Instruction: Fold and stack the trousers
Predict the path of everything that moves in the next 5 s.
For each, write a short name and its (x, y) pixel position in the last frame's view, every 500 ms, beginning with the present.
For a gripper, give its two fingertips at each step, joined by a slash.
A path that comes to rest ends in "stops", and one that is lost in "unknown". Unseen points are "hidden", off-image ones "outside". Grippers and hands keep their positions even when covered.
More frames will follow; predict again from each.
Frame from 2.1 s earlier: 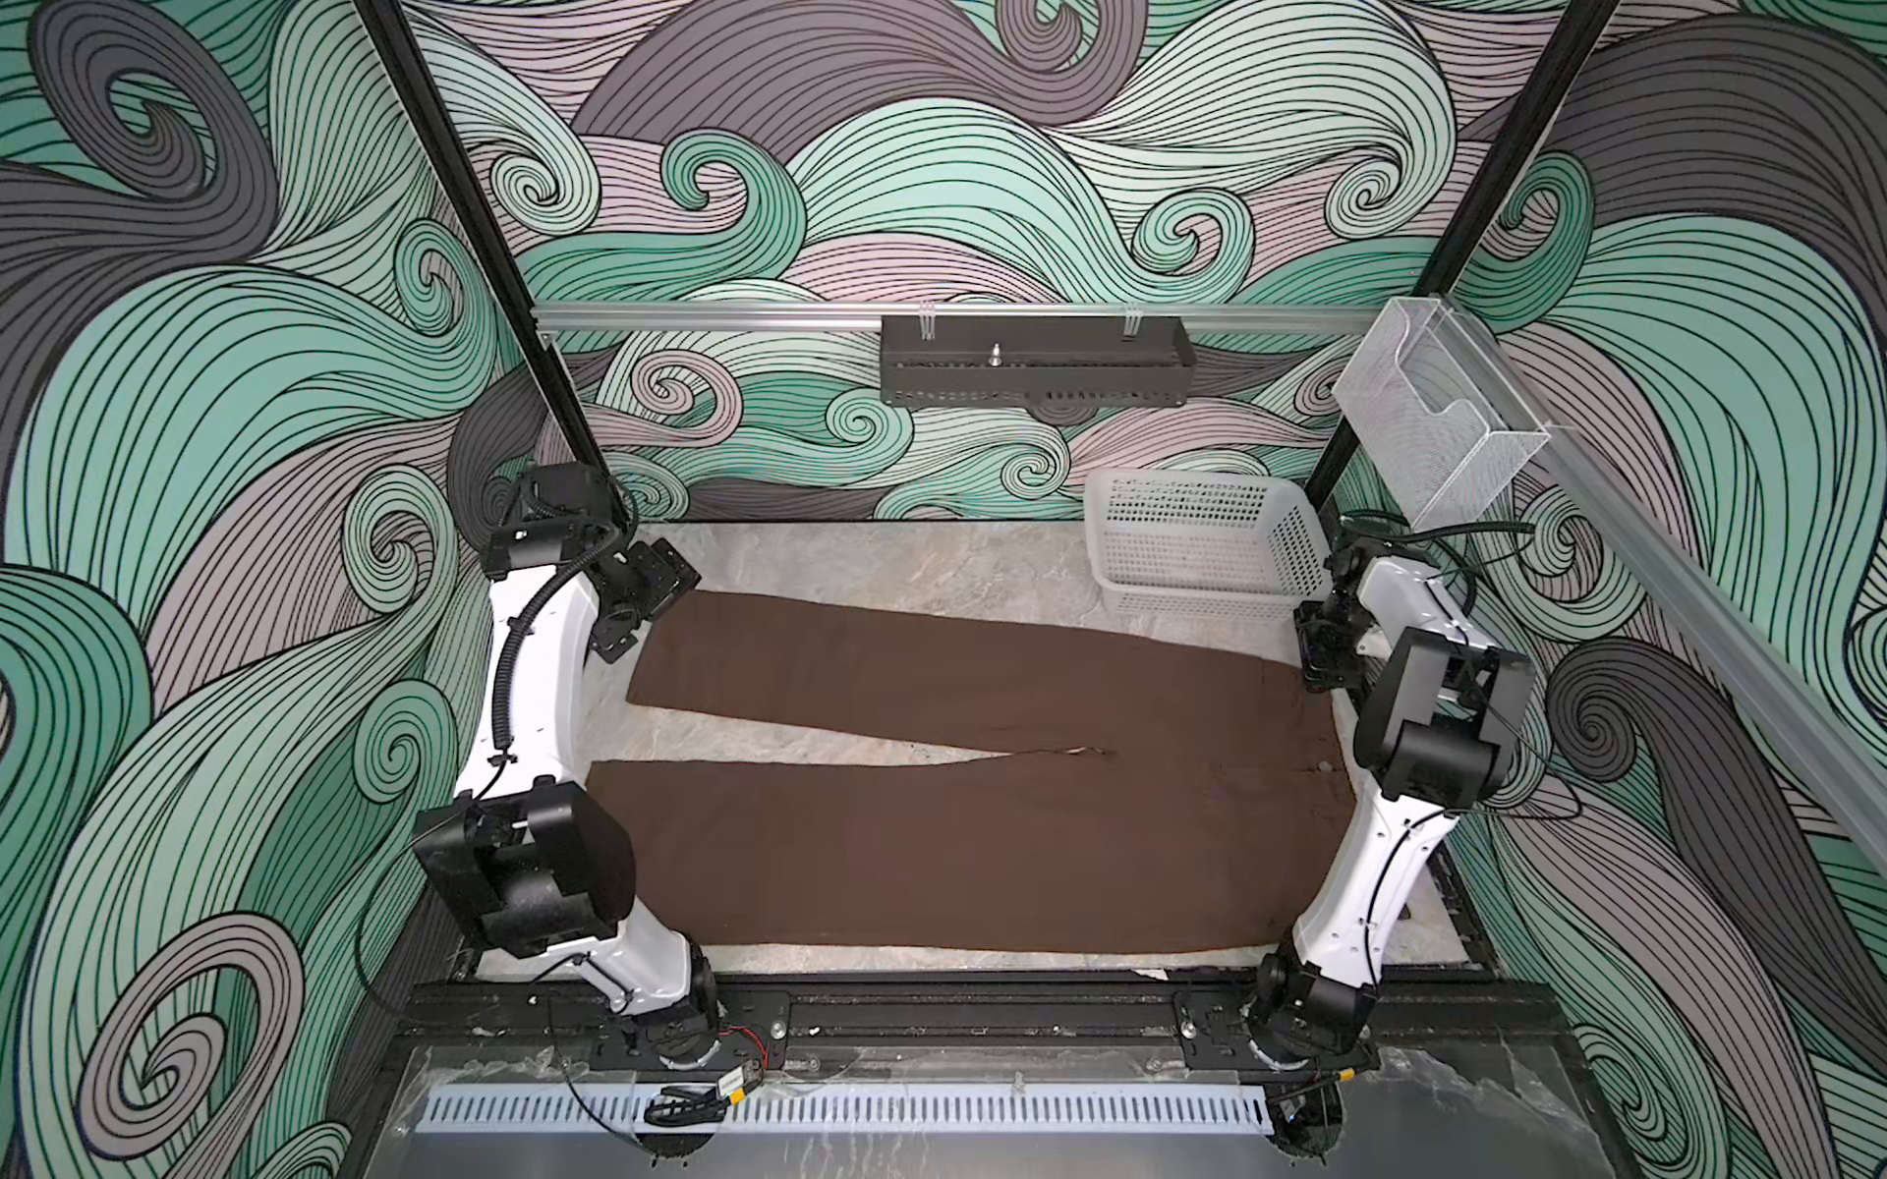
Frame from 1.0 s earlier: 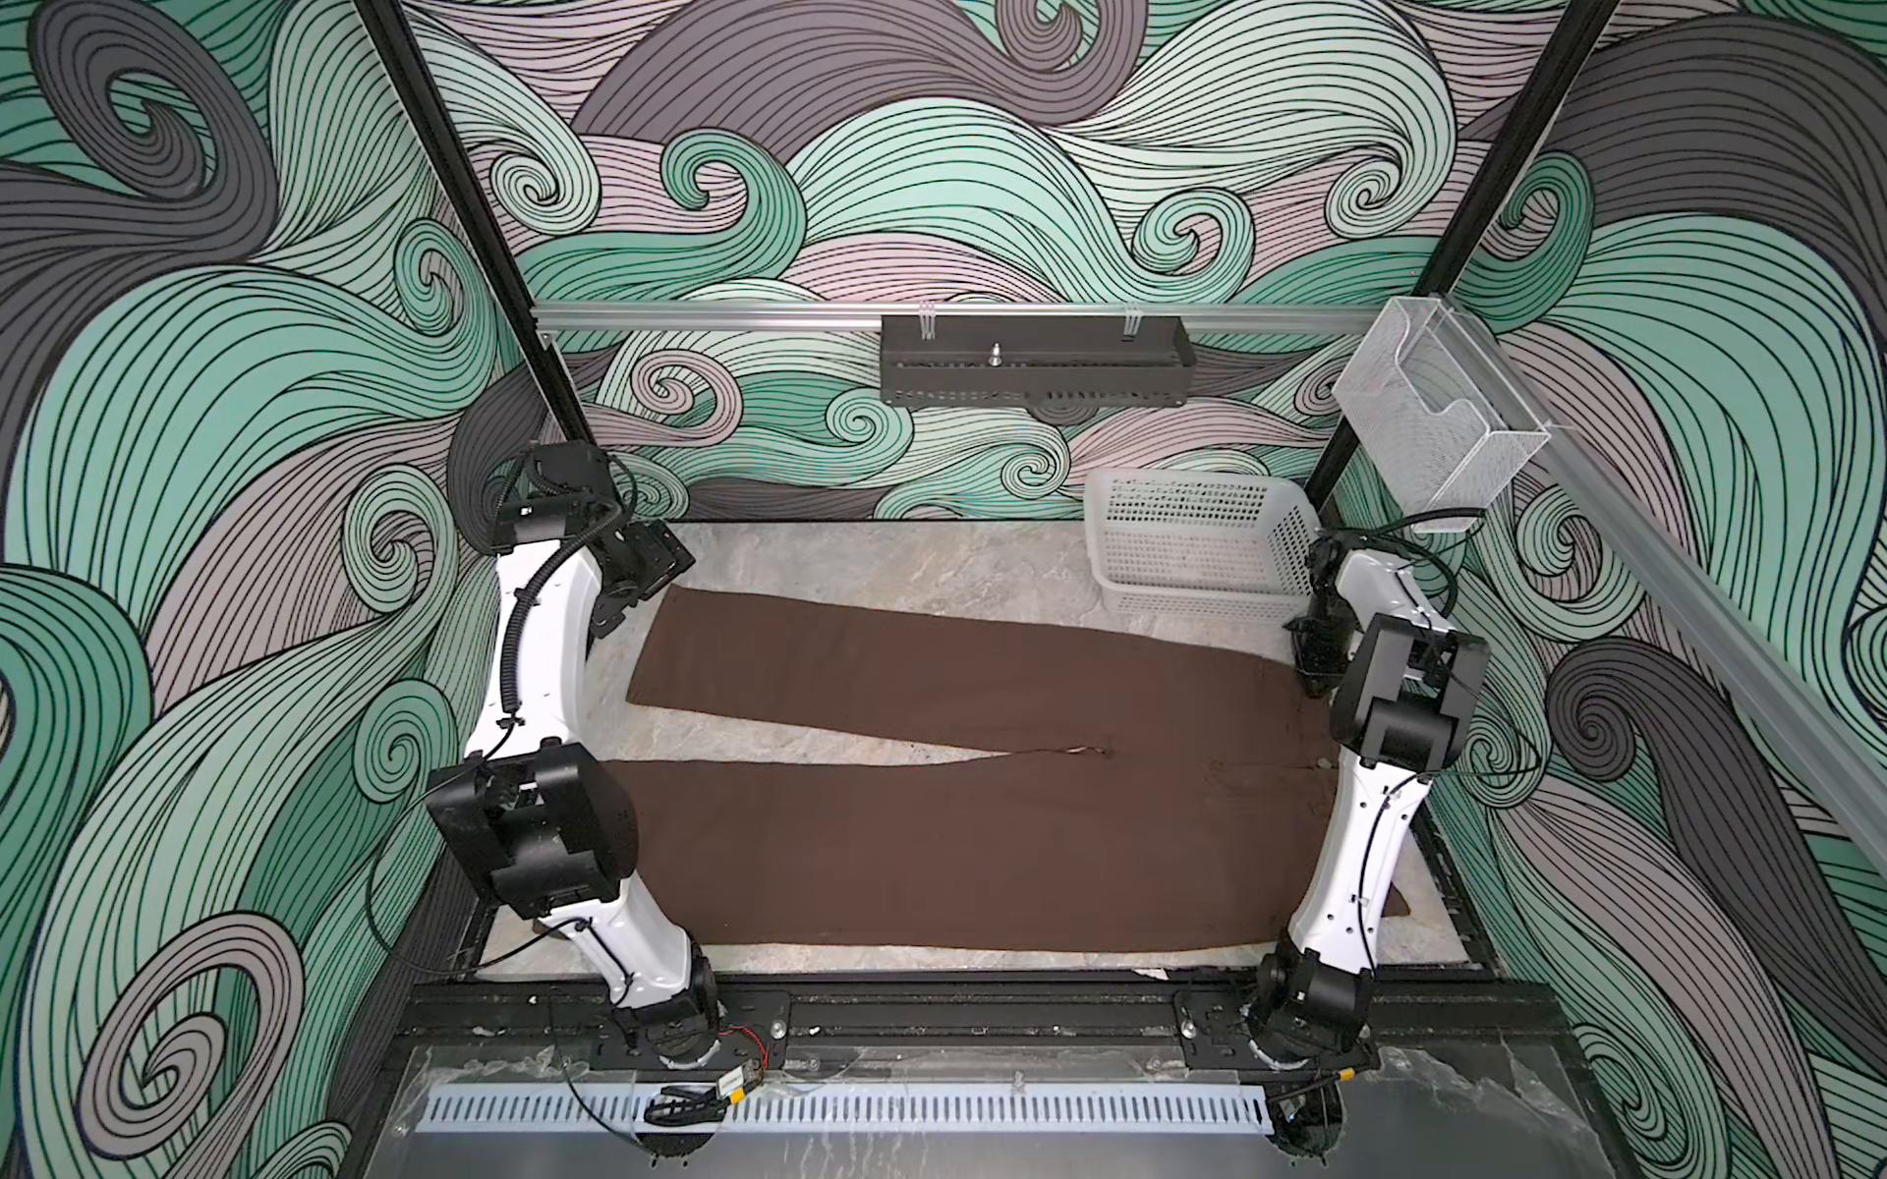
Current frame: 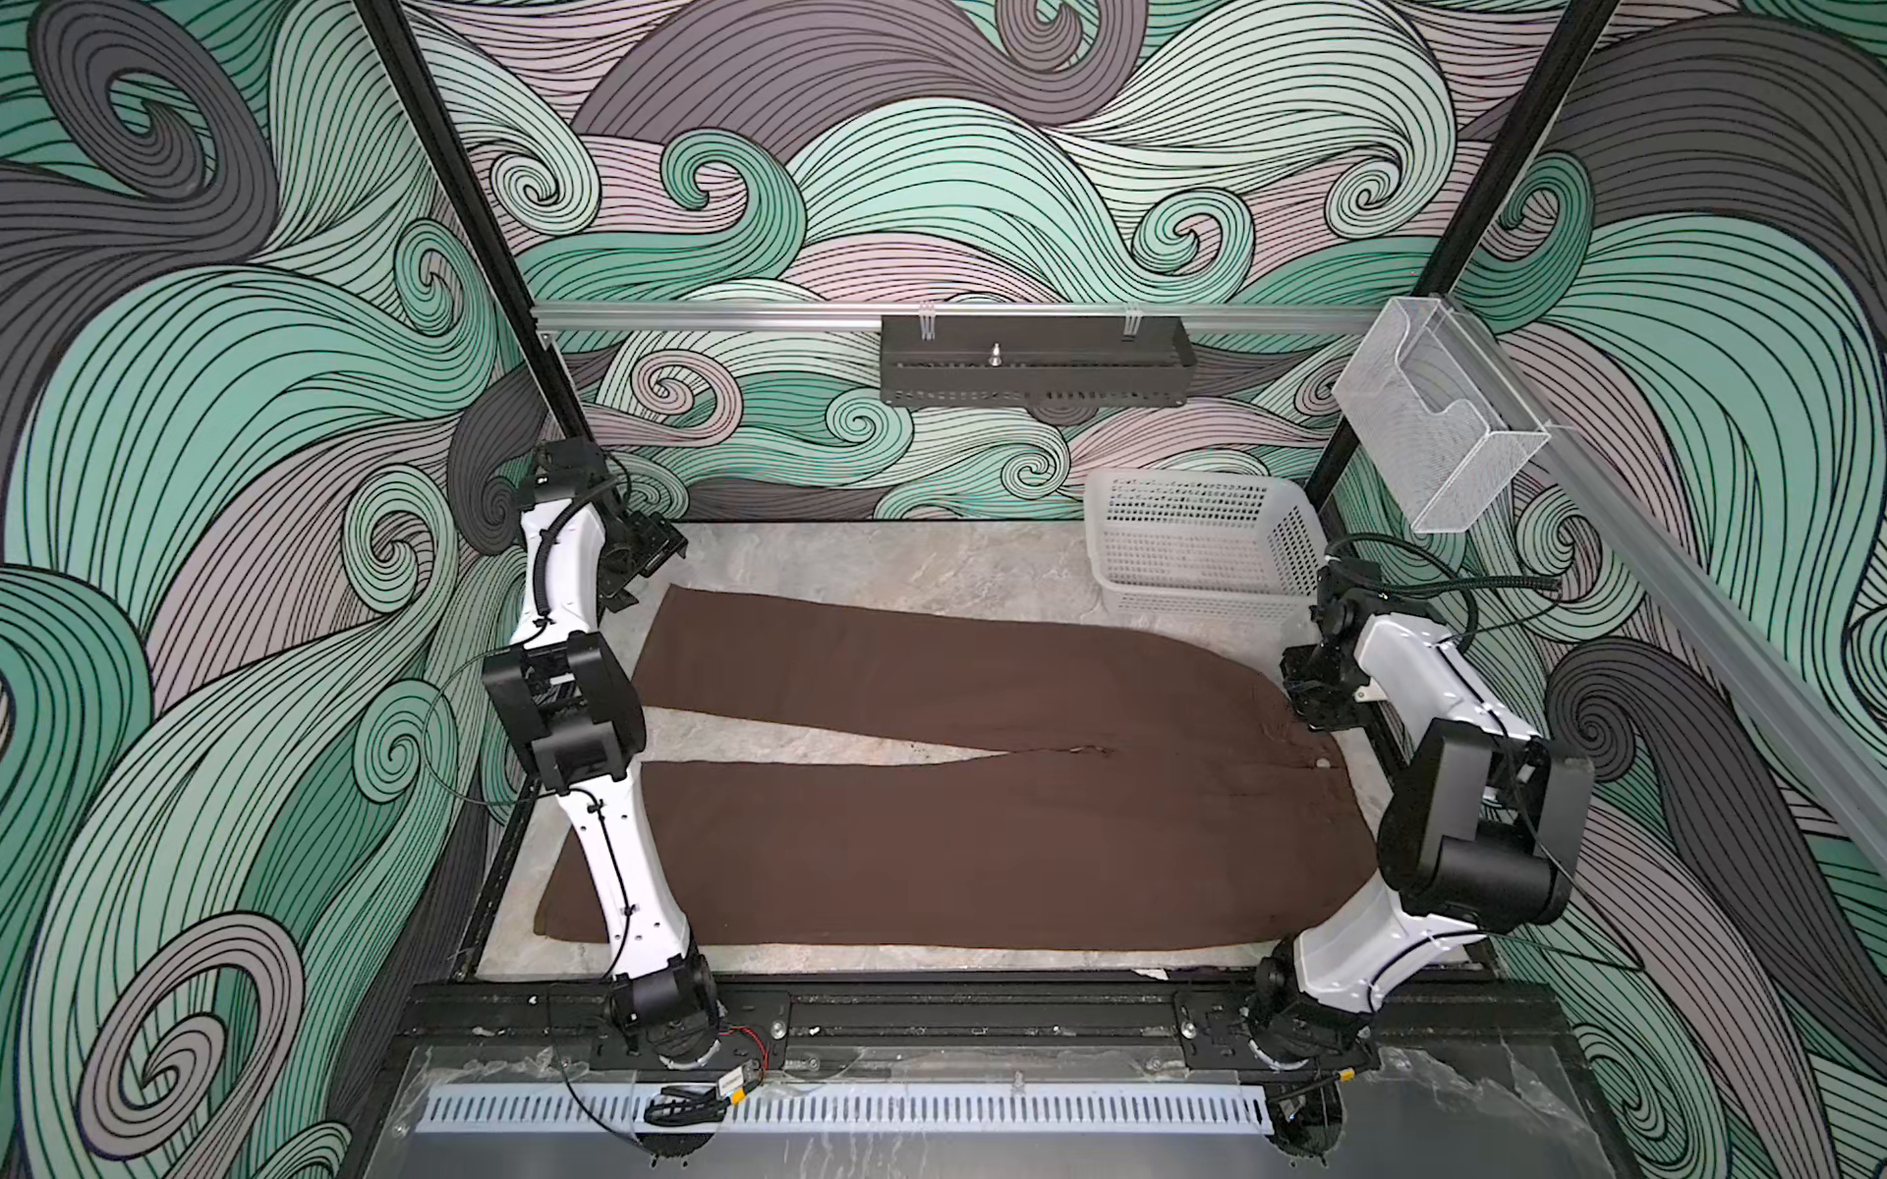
robot's left gripper: (640, 597)/(683, 554) (670, 623)/(700, 577) (667, 639)/(697, 594) (646, 692)/(679, 645) (633, 643)/(661, 593) (646, 660)/(665, 617) (642, 657)/(653, 636) (647, 645)/(648, 643) (651, 604)/(651, 602) (600, 584)/(601, 582) (612, 550)/(612, 549)
robot's right gripper: (1303, 711)/(1305, 716) (1286, 725)/(1289, 730) (1302, 739)/(1305, 745) (1326, 772)/(1328, 778) (1323, 770)/(1325, 776) (1316, 768)/(1319, 774) (1313, 766)/(1316, 771) (1312, 764)/(1315, 769) (1314, 742)/(1316, 748) (1362, 711)/(1363, 717) (1356, 659)/(1356, 664)

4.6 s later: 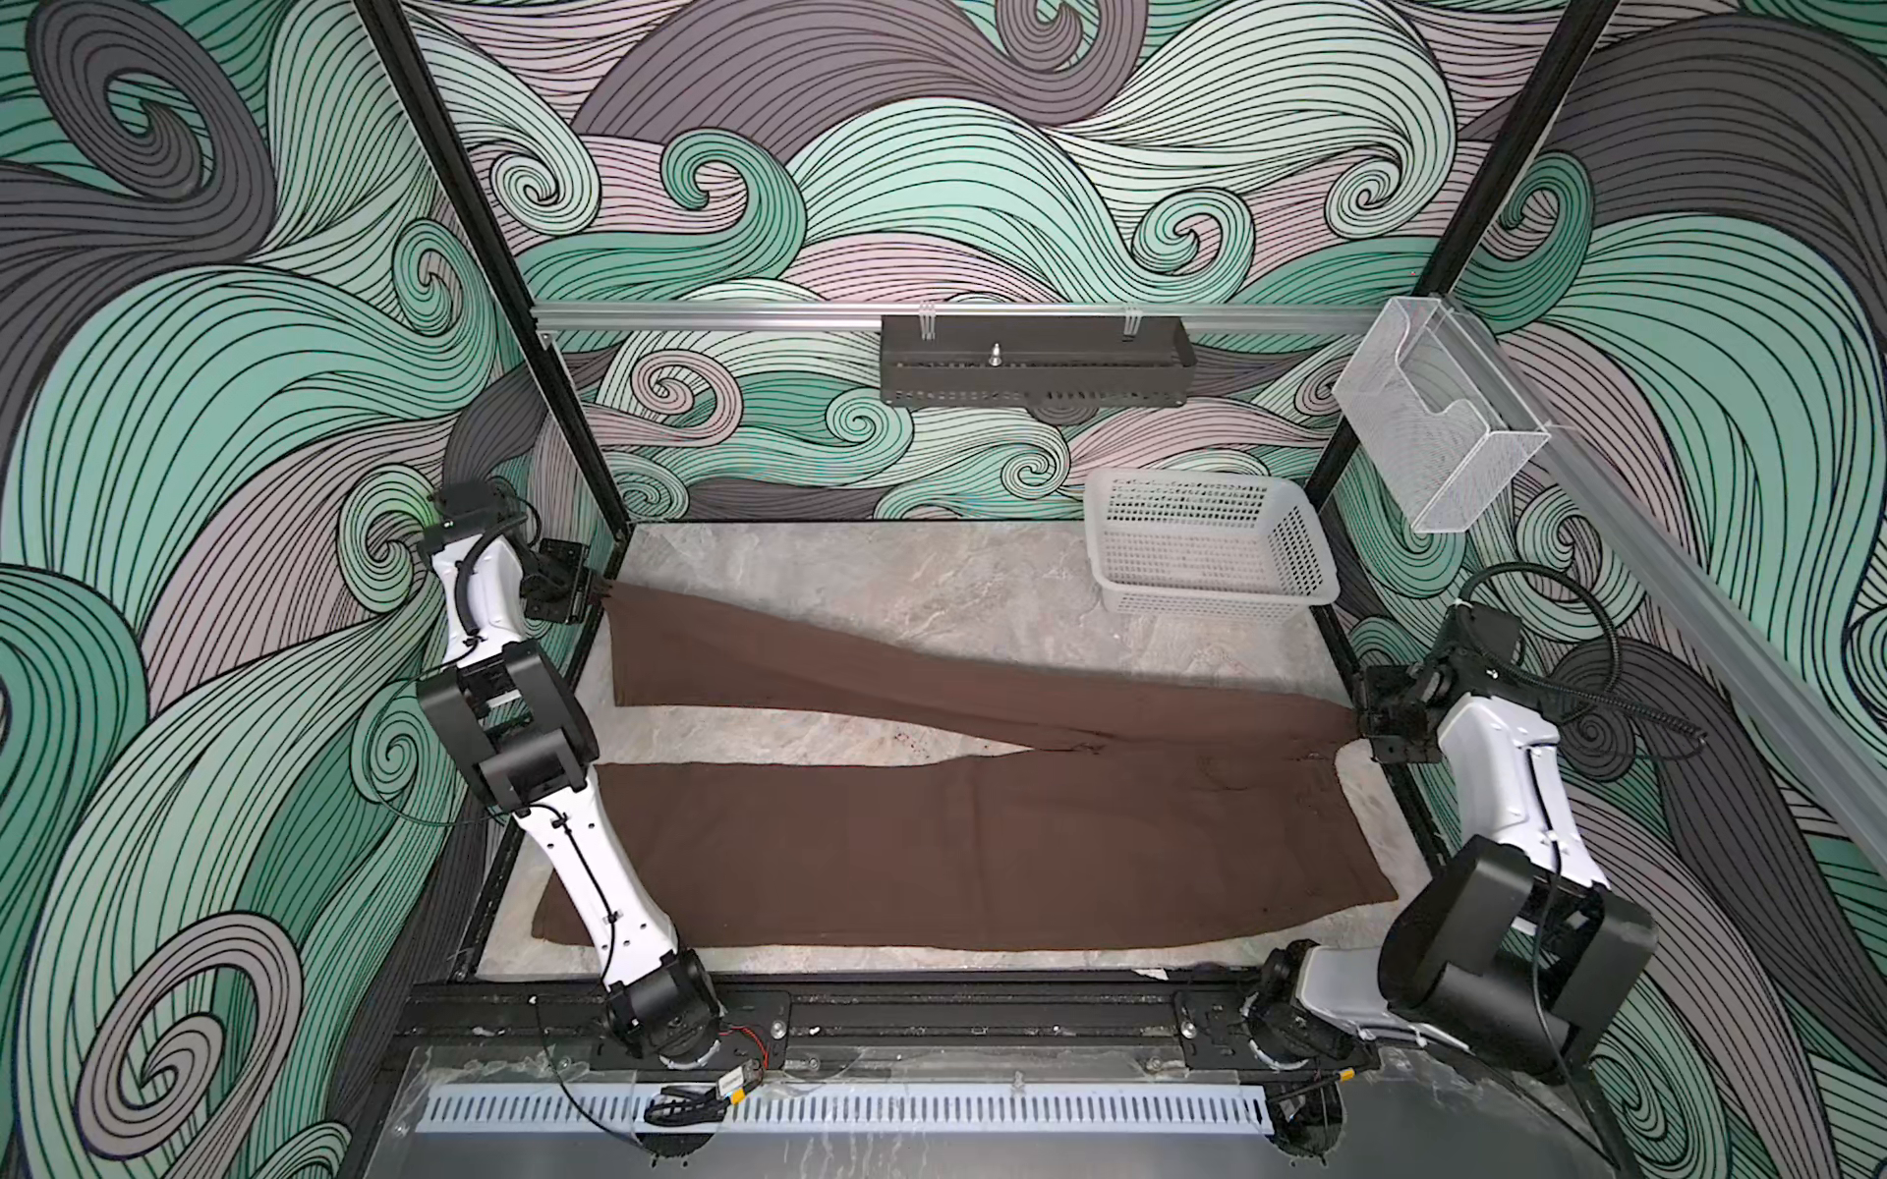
brown trousers: (949, 796) (986, 749) (980, 735) (964, 758) (961, 773) (955, 772) (958, 793) stops
robot's left gripper: (604, 591)/(605, 589) (616, 532)/(617, 530) (631, 525)/(631, 523) (592, 635)/(592, 633) (579, 713)/(579, 711) (549, 691)/(549, 689) (578, 819)/(577, 817) (575, 815)/(574, 813) (579, 837)/(578, 835) (518, 718)/(517, 716) (571, 825)/(570, 823)
robot's right gripper: (1359, 712)/(1360, 718) (1359, 638)/(1360, 643) (1375, 617)/(1375, 623) (1356, 678)/(1357, 684) (1352, 702)/(1353, 708) (1375, 686)/(1376, 692) (1371, 765)/(1373, 771) (1378, 751)/(1379, 757) (1366, 754)/(1367, 760) (1362, 593)/(1363, 599) (1368, 689)/(1370, 694)

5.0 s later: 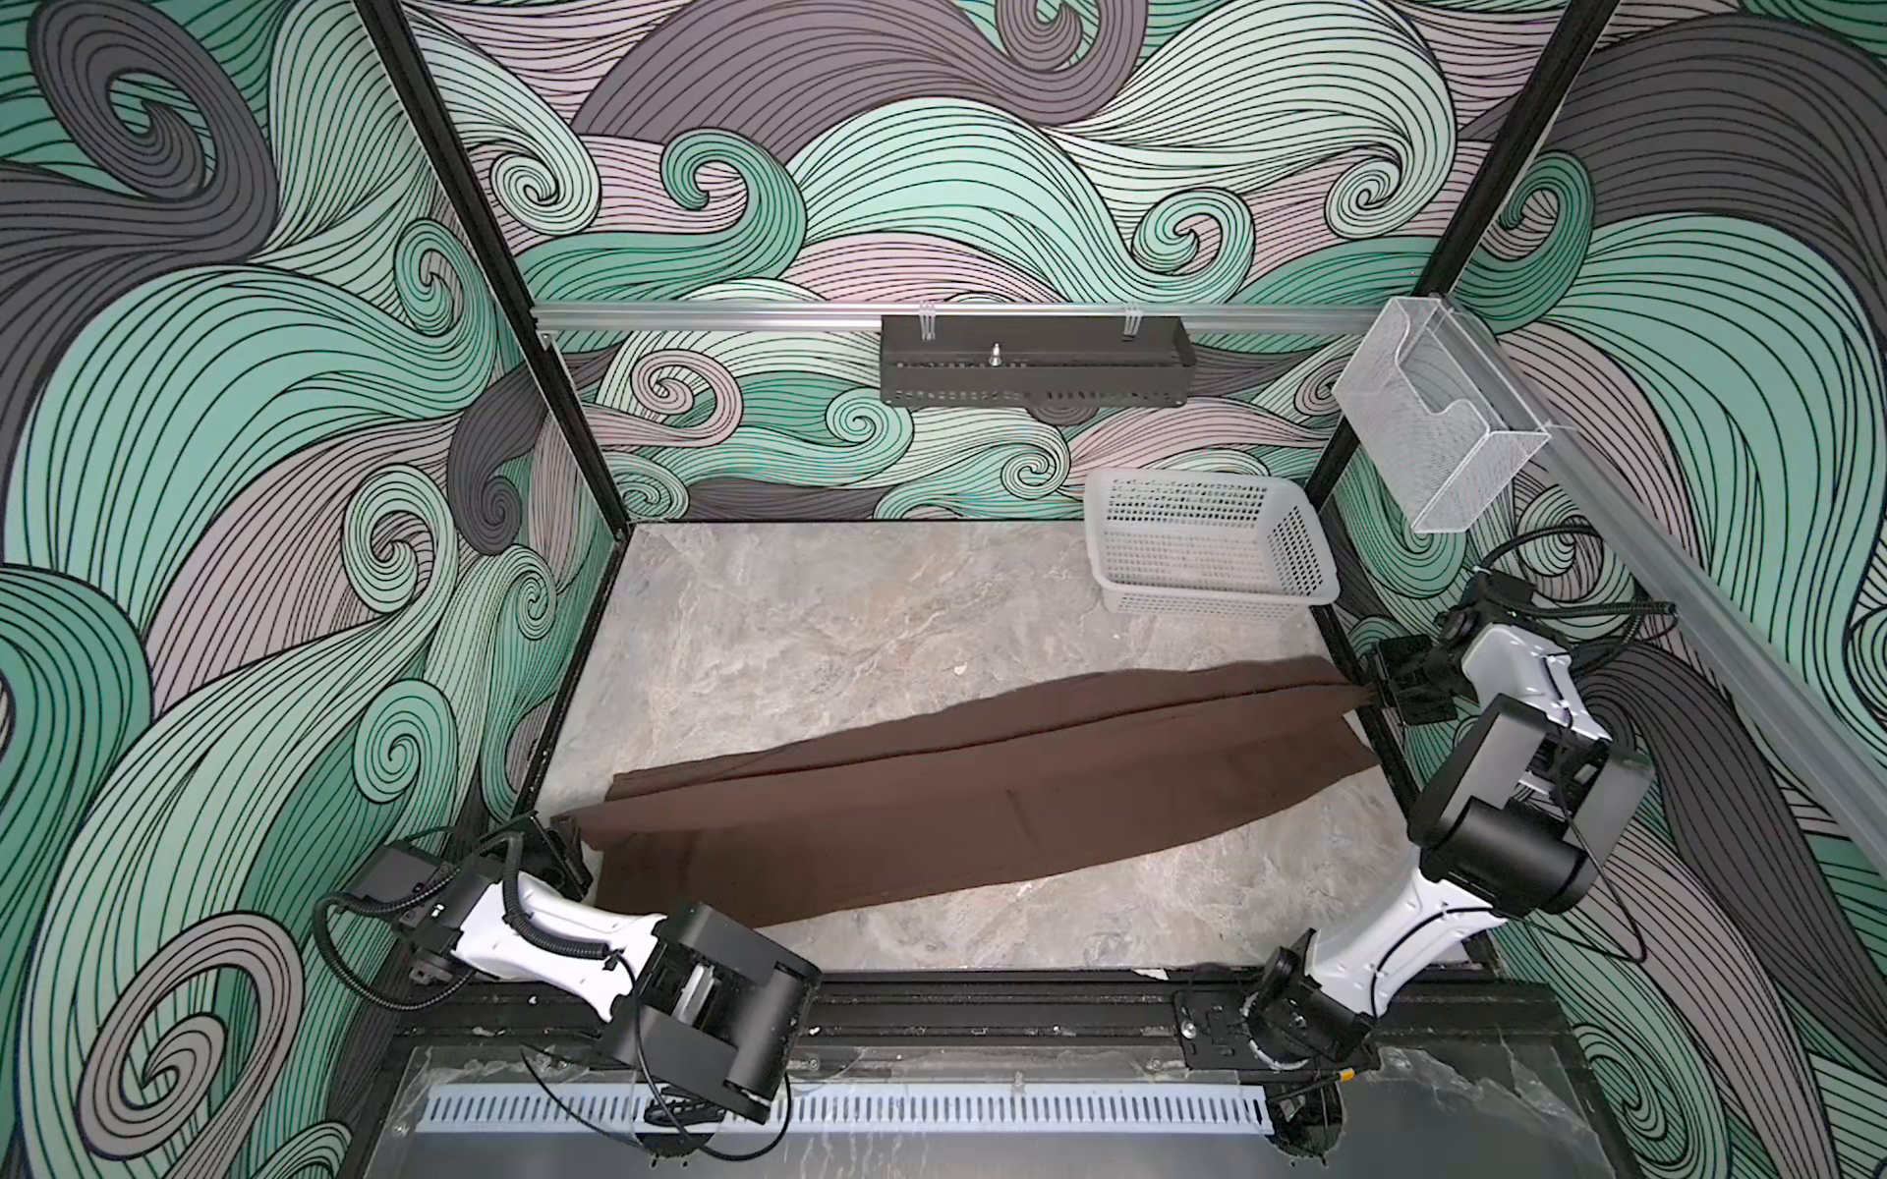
brown trousers: (961, 793) (966, 795) (975, 804) (985, 814) (982, 833) stops
robot's left gripper: (571, 825)/(570, 823) (585, 833)/(583, 831) (592, 888)/(591, 886) (588, 913)/(587, 911) (567, 927)/(565, 925) (583, 899)/(547, 856) (629, 825)/(607, 780) (707, 792)/(700, 754) (759, 834)/(759, 800) (750, 863)/(755, 813) (741, 869)/(758, 813)
robot's right gripper: (1368, 689)/(1370, 694) (1369, 707)/(1371, 713) (1372, 743)/(1374, 749) (1381, 779)/(1384, 784) (1381, 804)/(1386, 815) (1381, 741)/(1403, 803) (1217, 721)/(1225, 733) (1132, 775)/(1132, 776) (1132, 801)/(1133, 802) (1167, 829)/(1174, 835) (1139, 792)/(1157, 802)

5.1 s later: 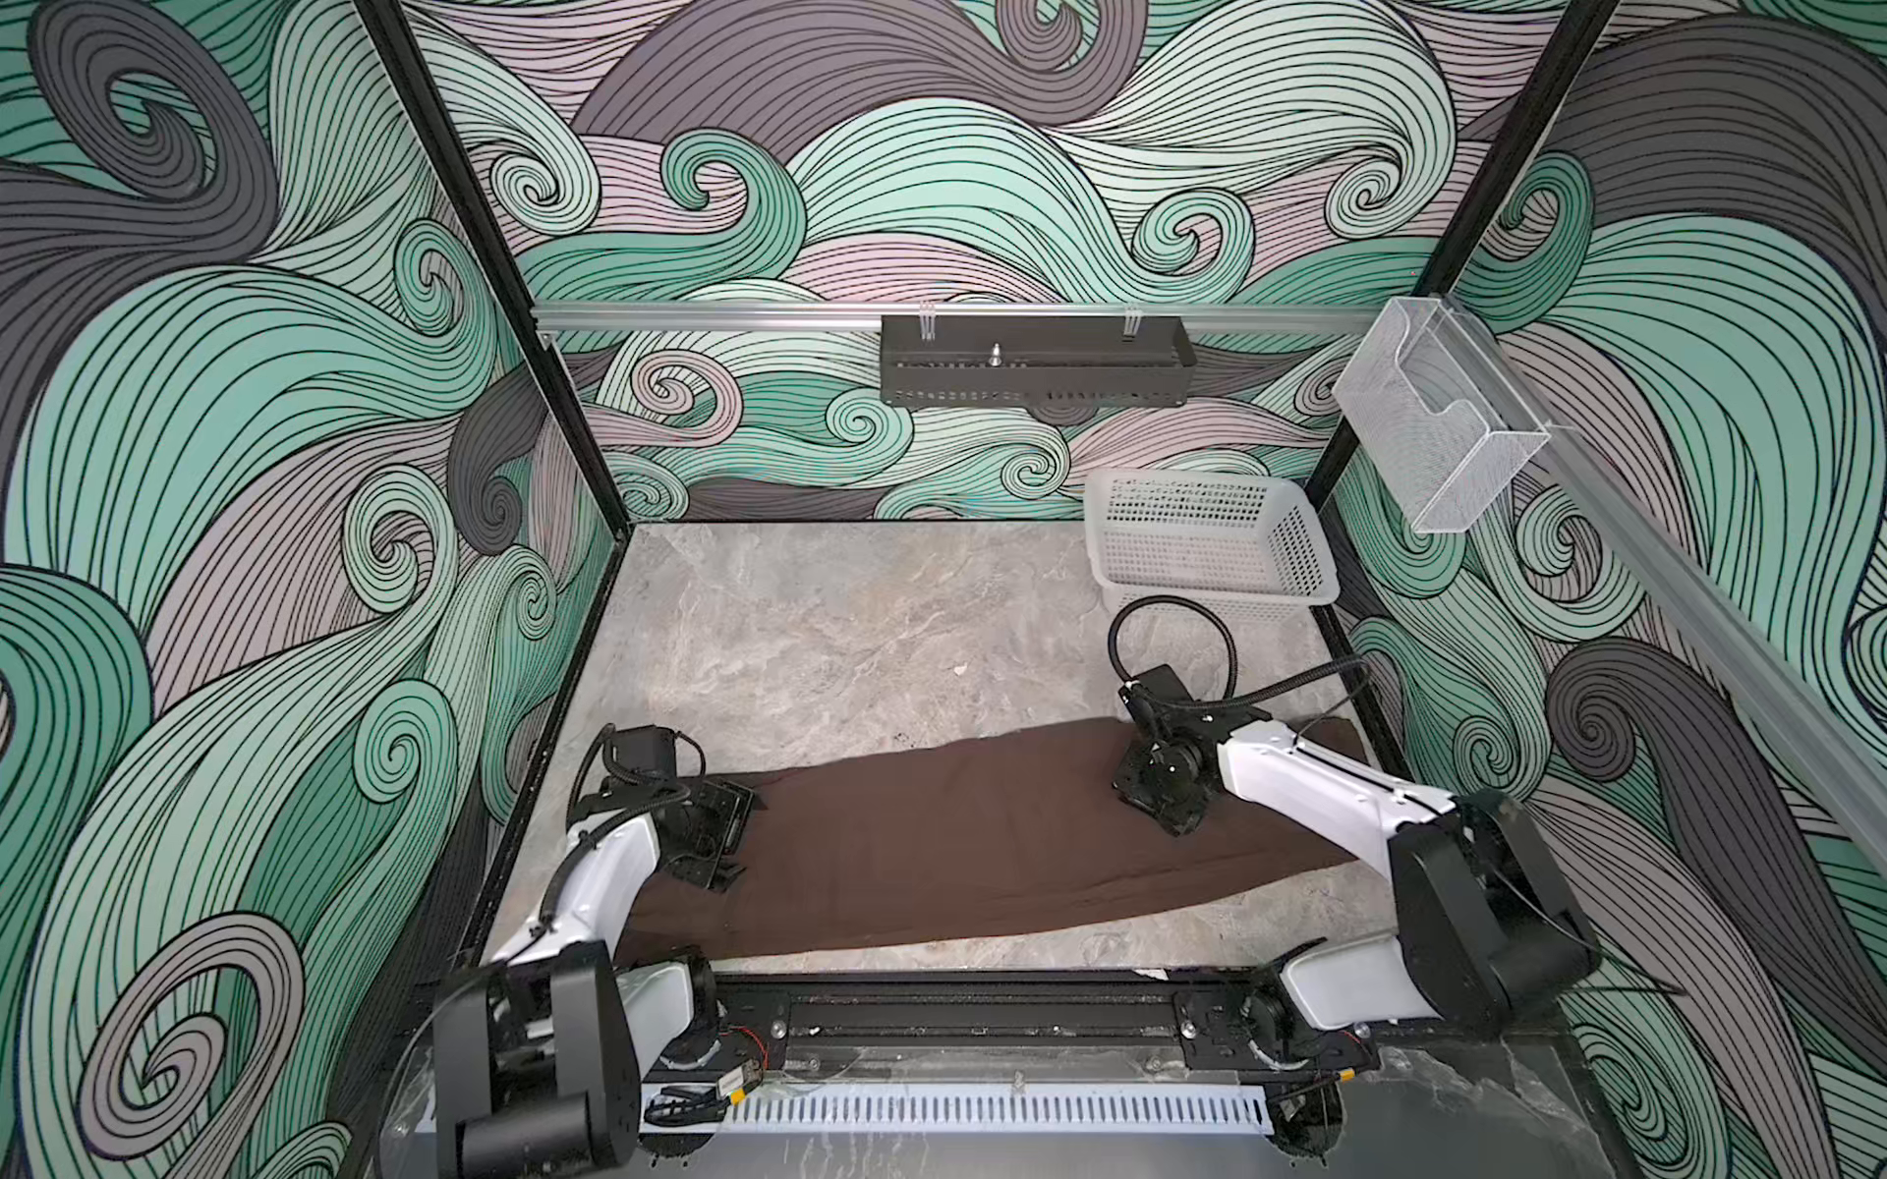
brown trousers: (982, 834) (993, 783) (997, 766) stops
robot's left gripper: (743, 863)/(763, 808) (757, 766)/(780, 720) (690, 656)/(725, 610) (646, 681)/(674, 642) (640, 690)/(676, 649) (627, 667)/(667, 629) (660, 663)/(701, 634) (666, 671)/(695, 653) (674, 665)/(675, 664) (645, 628)/(652, 623) (629, 666)/(672, 635)
robot's right gripper: (1128, 797)/(1146, 807) (1137, 762)/(1154, 780) (1157, 742)/(1177, 763) (1133, 748)/(1156, 766) (1177, 785)/(1202, 807) (1171, 775)/(1198, 794) (1133, 766)/(1160, 785) stops

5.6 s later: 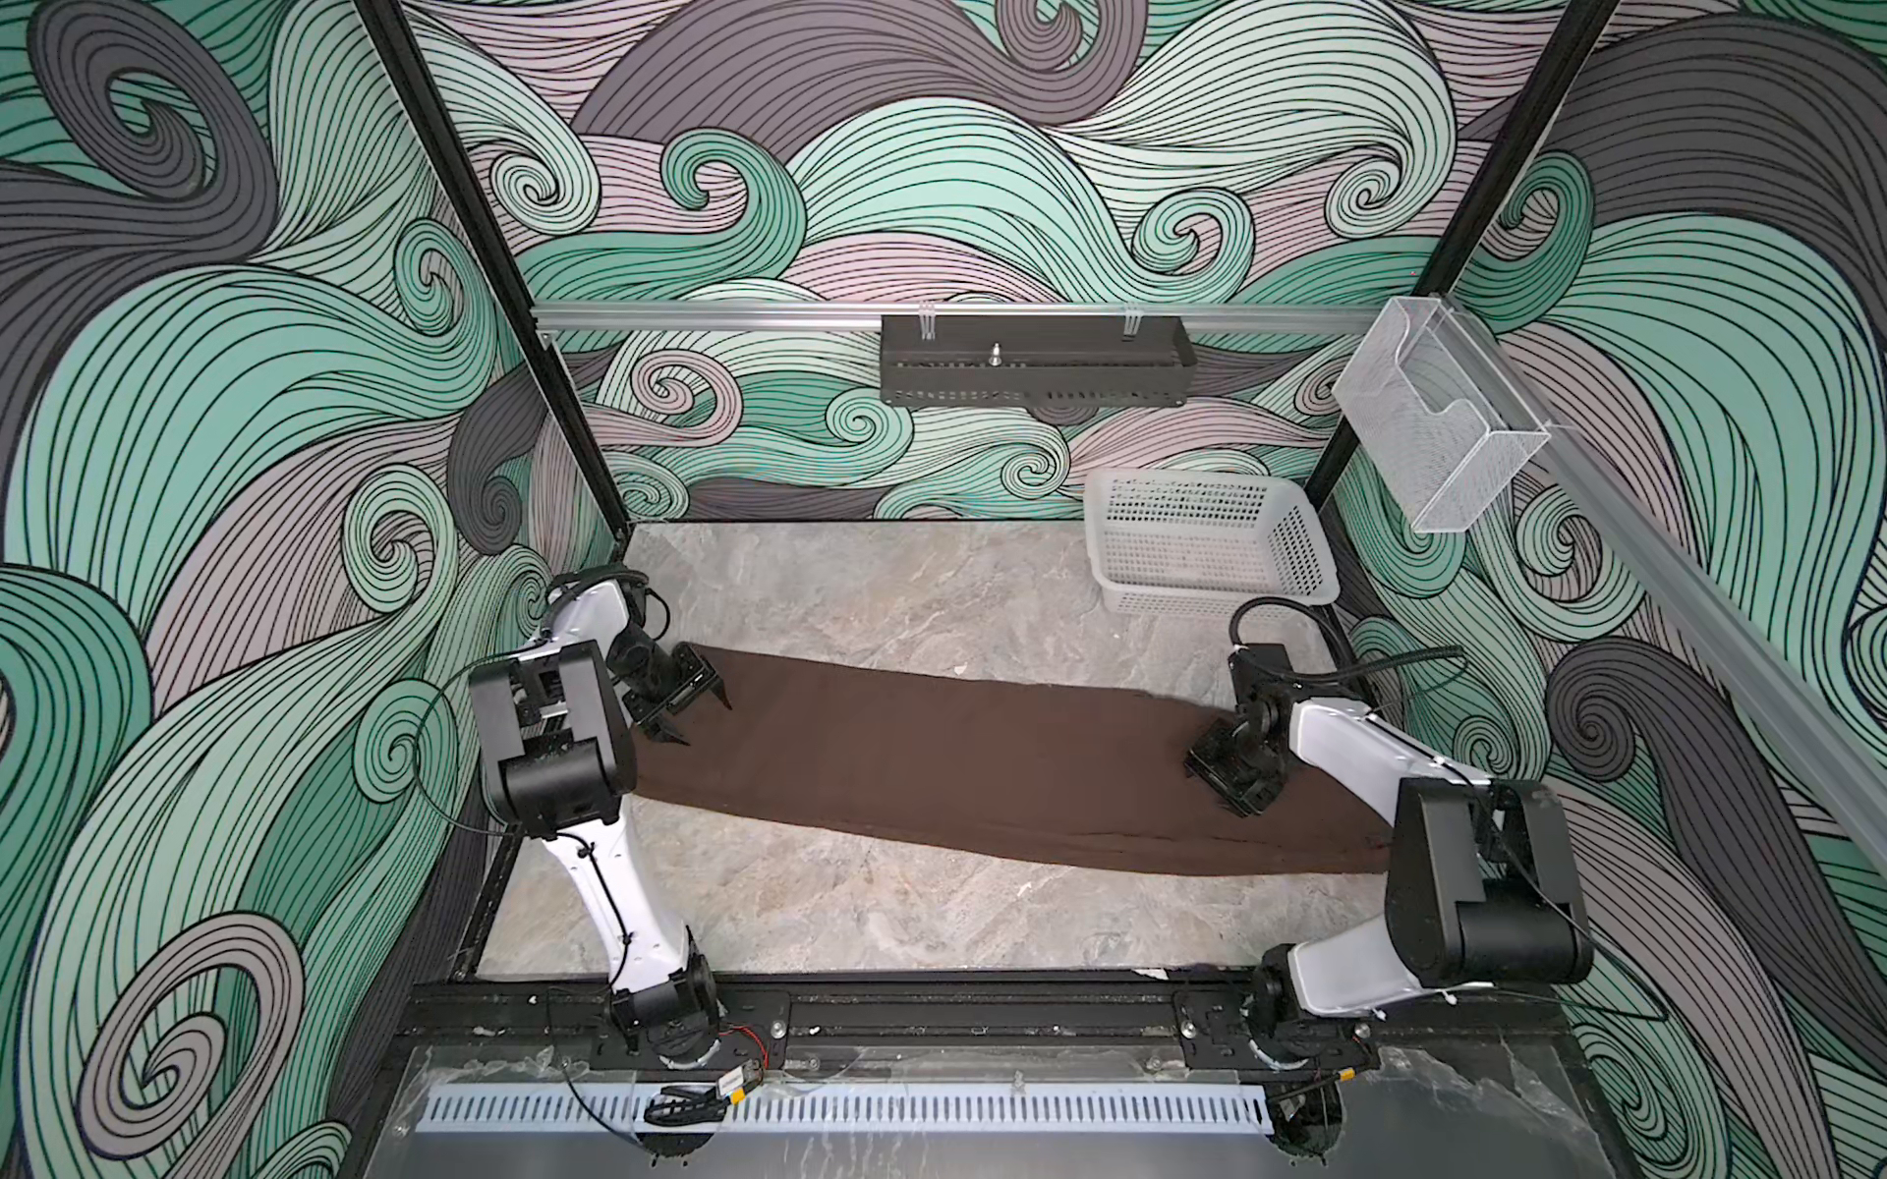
brown trousers: (994, 760) (998, 758) (999, 754) (997, 747) (997, 746) (1018, 743) (1029, 747) (1032, 749) (1034, 749) (1002, 745) (959, 740)
robot's left gripper: (692, 741)/(730, 706) (701, 752)/(737, 715) (668, 708)/(701, 666) (651, 704)/(683, 660) (644, 713)/(688, 661) (621, 720)/(671, 674) (657, 746)/(700, 707) (679, 751)/(711, 721) (716, 735)/(717, 734) (687, 722)/(689, 721) (590, 695)/(591, 694)
robot's right gripper: (1188, 775)/(1216, 800) (1225, 801)/(1258, 842) (1235, 763)/(1260, 798) (1227, 718)/(1257, 755) (1080, 757)/(1118, 776) (1098, 750)/(1133, 775) (1117, 753)/(1151, 781) (1120, 761)/(1154, 789) (1120, 761)/(1154, 789) (1094, 764)/(1130, 790) (1053, 737)/(1090, 759)

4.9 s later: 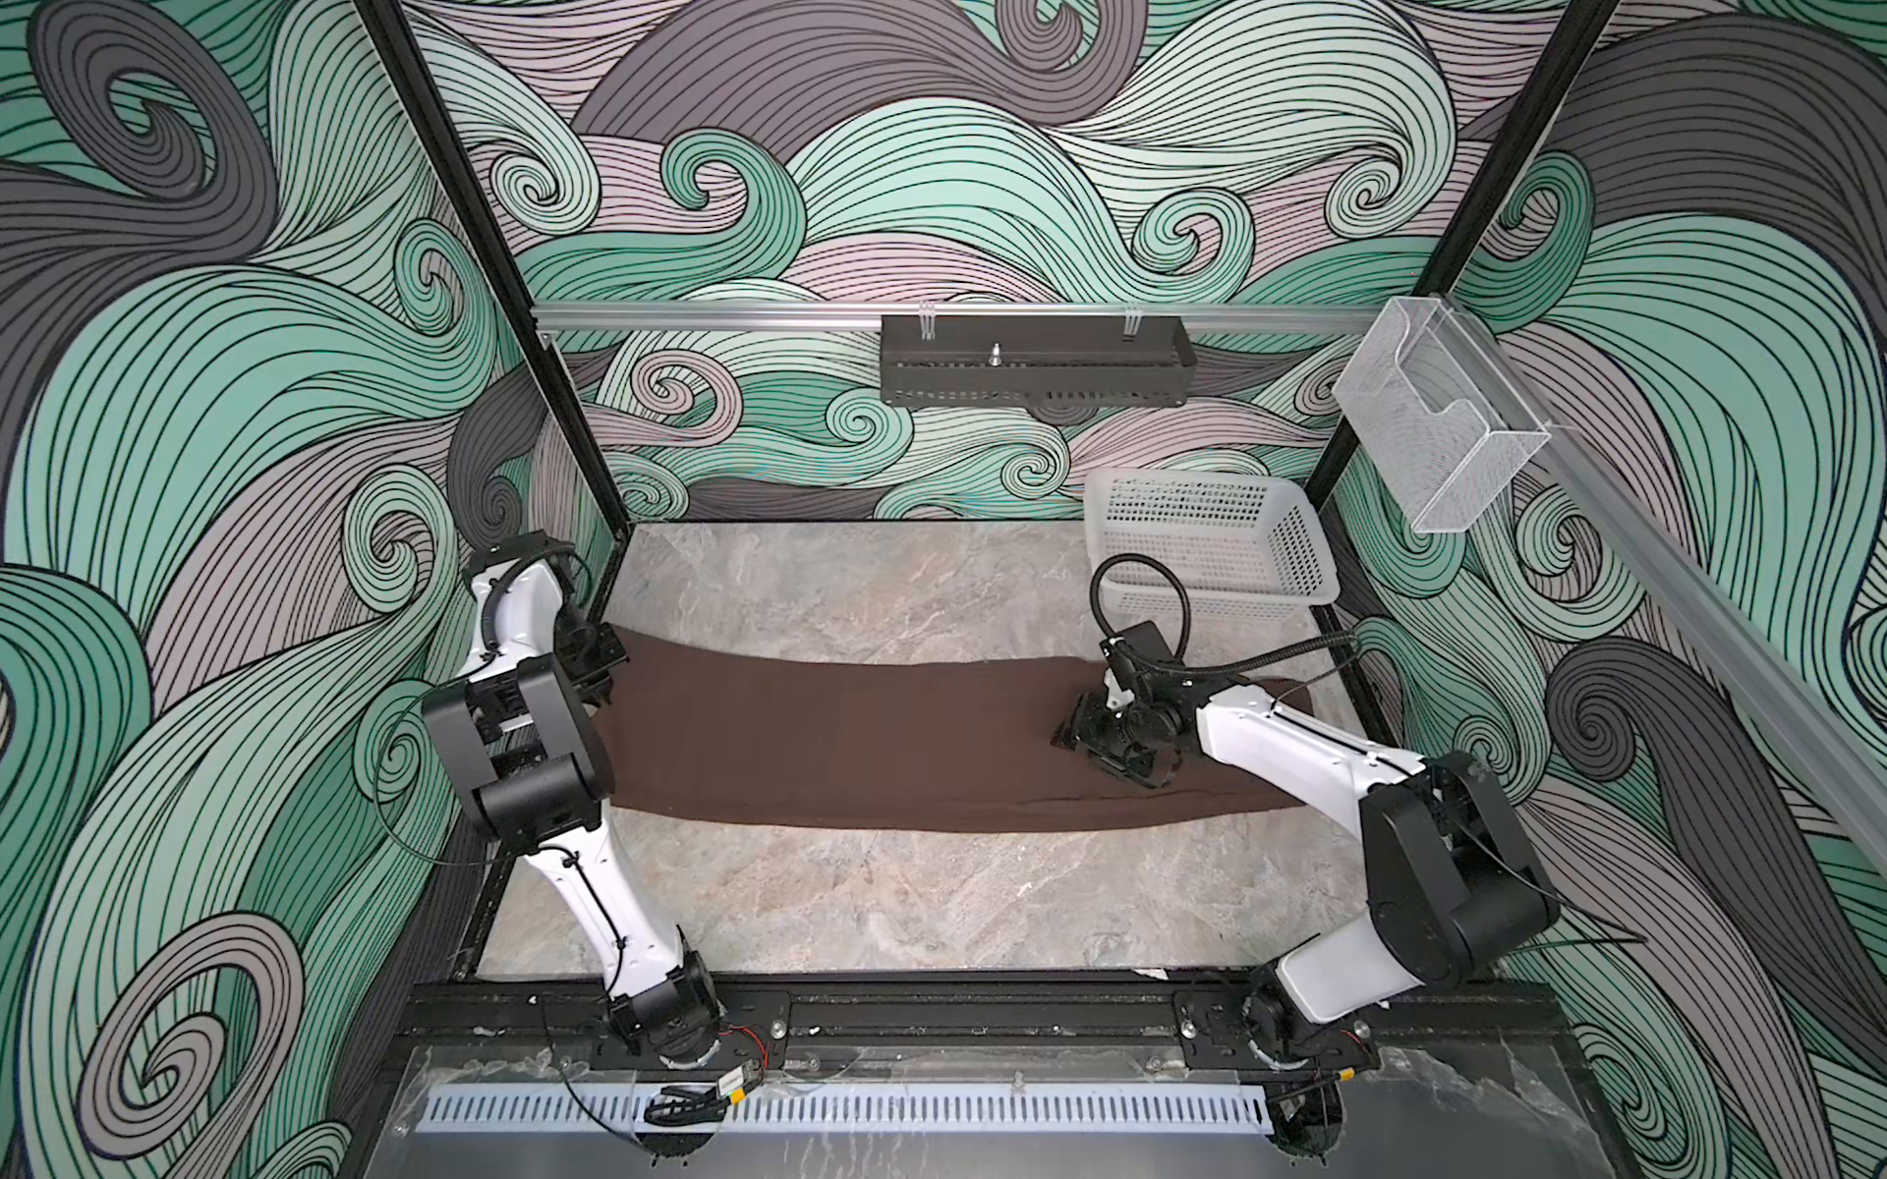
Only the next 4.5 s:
brown trousers: (958, 740) (961, 740) (988, 740) (1004, 740) stops
robot's left gripper: (604, 704)/(605, 703) (658, 697)/(659, 697) (789, 692)/(791, 691) (863, 697)/(864, 696) (896, 716)/(898, 715) (906, 719)/(929, 709) (862, 642)/(894, 626) (736, 713)/(762, 687) (720, 718)/(743, 690) (717, 720)/(738, 692)
robot's right gripper: (1054, 741)/(1091, 763) (1059, 743)/(1098, 763) (1086, 744)/(1124, 768) (1111, 744)/(1148, 769) (1112, 748)/(1149, 773) (1111, 748)/(1149, 773) (1087, 739)/(1128, 758) (928, 736)/(972, 732) (879, 752)/(917, 744) (909, 759)/(916, 758)

